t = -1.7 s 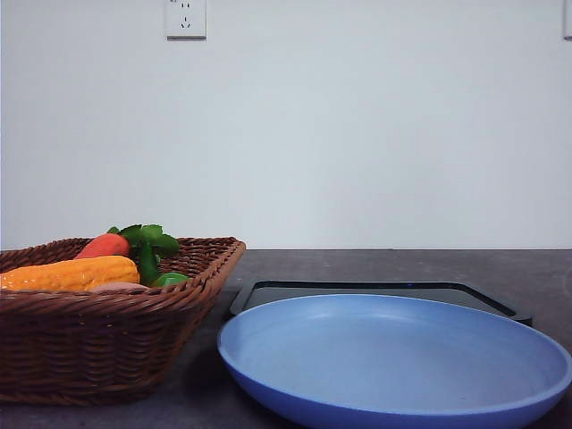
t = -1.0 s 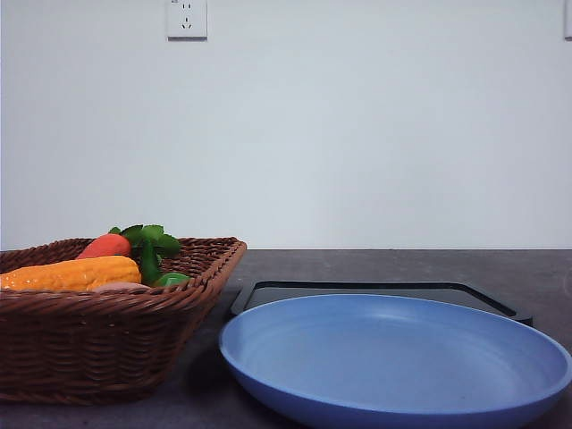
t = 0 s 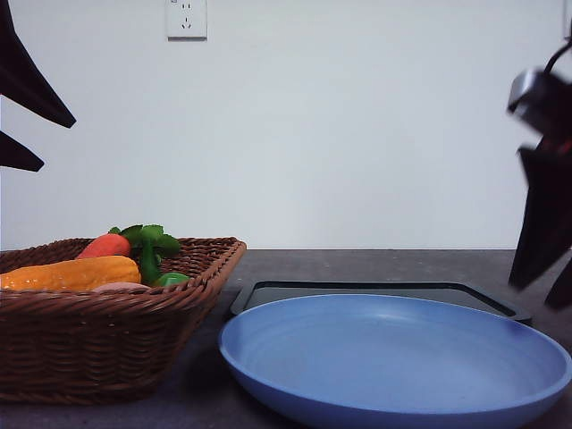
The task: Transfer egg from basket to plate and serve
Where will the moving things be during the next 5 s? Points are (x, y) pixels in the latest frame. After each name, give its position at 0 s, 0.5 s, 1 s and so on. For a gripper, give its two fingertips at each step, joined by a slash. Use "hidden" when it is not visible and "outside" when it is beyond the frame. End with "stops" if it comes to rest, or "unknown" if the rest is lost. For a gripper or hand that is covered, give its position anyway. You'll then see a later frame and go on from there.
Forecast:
blue plate: (395, 361) (402, 360) (414, 341) (440, 248) (449, 208) (450, 206) (450, 206) (429, 236) (411, 258) (409, 261) (412, 285)
brown egg: (119, 308) (119, 308) (119, 308) (119, 308) (119, 308) hidden hidden (242, 136) (346, 151) (368, 214) (396, 266)
robot's left gripper: (52, 158)/(74, 128) (52, 158)/(74, 128) (66, 147)/(92, 109) (122, 172)/(135, 159) (144, 289)/(148, 294) (148, 330)/(151, 341) (135, 331)/(136, 335) (306, 90)/(314, 78) (363, 172)/(374, 169) (376, 227)/(405, 231) (359, 141)/(390, 130)
robot's right gripper: (505, 281)/(530, 297) (492, 349)/(495, 350) (520, 311)/(520, 311) (542, 203)/(542, 203) (552, 178)/(552, 178) (552, 178)/(552, 178) (552, 178)/(552, 178) (529, 213)/(529, 213) (511, 236)/(511, 236) (511, 236)/(511, 236) (517, 265)/(517, 265)

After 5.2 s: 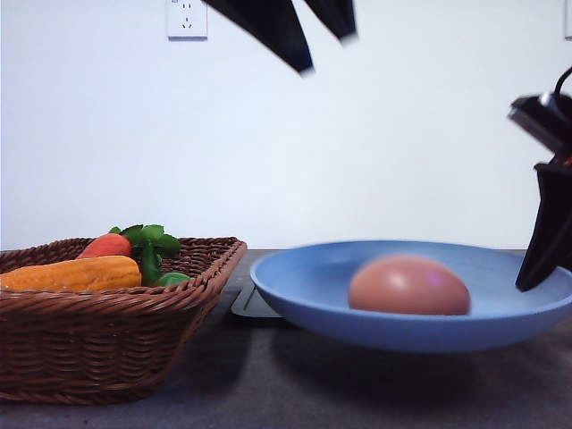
blue plate: (414, 296) (377, 267) (369, 289) (371, 289) (376, 290) stops
brown egg: (408, 291) (373, 262) (359, 281) (393, 278) (411, 274) (404, 268) (399, 269) stops
robot's left gripper: (318, 62)/(345, 37) outside outside outside outside (111, 86)/(111, 86) (44, 120)/(44, 120) (23, 126)/(23, 126) outside outside outside
robot's right gripper: (510, 280)/(510, 280) (447, 267)/(447, 267) (435, 286)/(452, 299) (462, 261)/(482, 275) (504, 184)/(504, 184) (508, 122)/(508, 122) (511, 128)/(511, 128) stops

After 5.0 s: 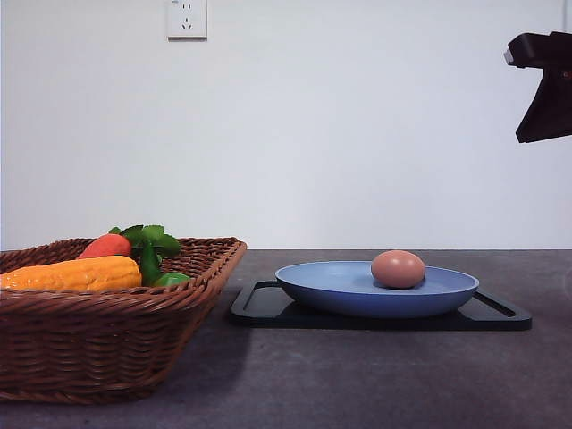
robot's right gripper: (511, 129)/(511, 129) (511, 129)/(511, 129) (513, 128)/(513, 128) outside outside outside stops

